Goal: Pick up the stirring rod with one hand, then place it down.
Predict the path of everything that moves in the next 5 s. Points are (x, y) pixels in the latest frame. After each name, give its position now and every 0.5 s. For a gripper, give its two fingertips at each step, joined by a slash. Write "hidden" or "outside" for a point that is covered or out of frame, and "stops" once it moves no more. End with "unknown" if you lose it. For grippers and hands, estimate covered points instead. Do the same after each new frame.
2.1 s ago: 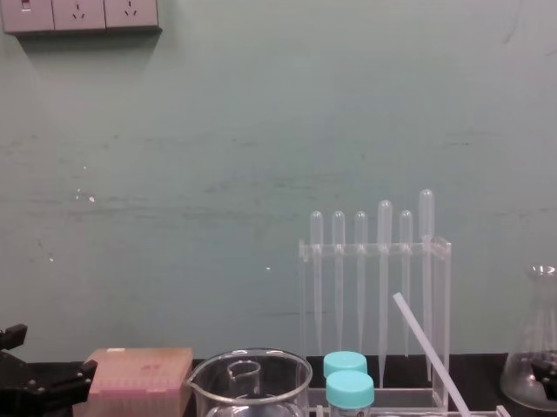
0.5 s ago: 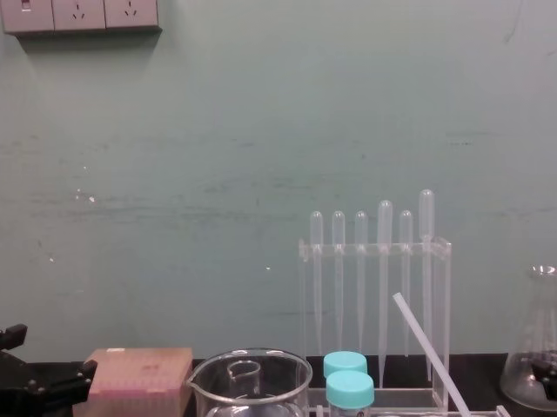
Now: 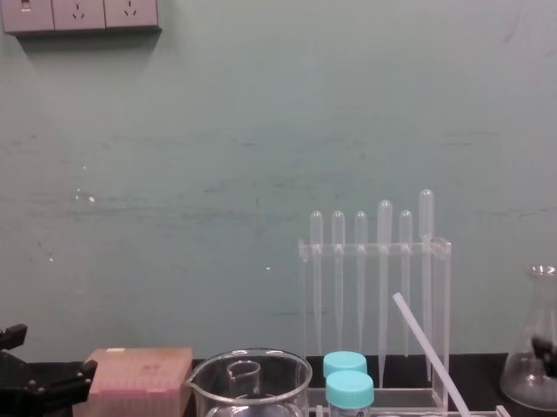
white plastic stirring rod: (453, 394) (453, 394) (453, 394) (453, 394) (453, 394) (453, 394) (458, 393) (462, 387) (462, 332) (468, 259) (480, 262)
right black gripper: (535, 344)/(555, 315) (493, 284)/(532, 250) (421, 317)/(470, 287) (392, 356)/(435, 337) (392, 359)/(436, 341) (399, 356)/(430, 342) (411, 352)/(426, 345) (418, 345)/(424, 341) (422, 281)/(428, 278) (435, 202)/(440, 198) (449, 207)/(458, 201)

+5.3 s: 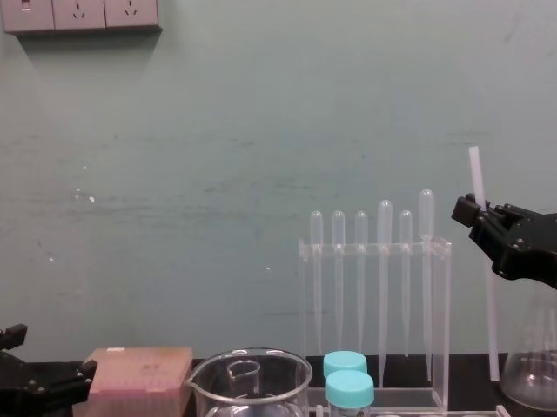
white plastic stirring rod: (487, 264) (487, 262) (486, 261) (486, 261) (486, 261) (486, 261) (486, 261) (486, 261) (486, 261) (486, 256) (477, 276)
right black gripper: (458, 209)/(468, 203) (457, 208)/(468, 201) (456, 207)/(467, 200) (456, 207)/(467, 200) (456, 207)/(467, 200) (456, 207)/(467, 200) (456, 207)/(467, 200) (456, 207)/(467, 200) (456, 207)/(467, 200) (454, 200)/(466, 194) (440, 217)/(450, 211)

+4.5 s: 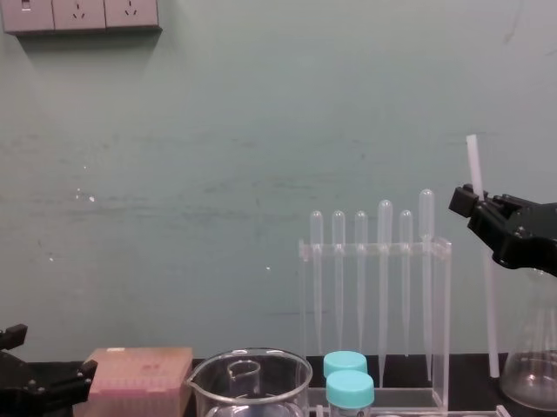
white plastic stirring rod: (486, 256) (477, 276) (467, 300) (461, 323) (454, 349) (447, 367) (445, 380) (451, 386) (456, 394) stops
right black gripper: (454, 200)/(466, 194) (440, 217)/(450, 211) (427, 242)/(437, 235) (421, 265)/(429, 260) (410, 295)/(418, 290) (398, 322)/(405, 317) (388, 338)/(398, 331) (380, 341)/(400, 326) (375, 320)/(410, 296) (412, 284)/(460, 258) (476, 309)/(534, 287)

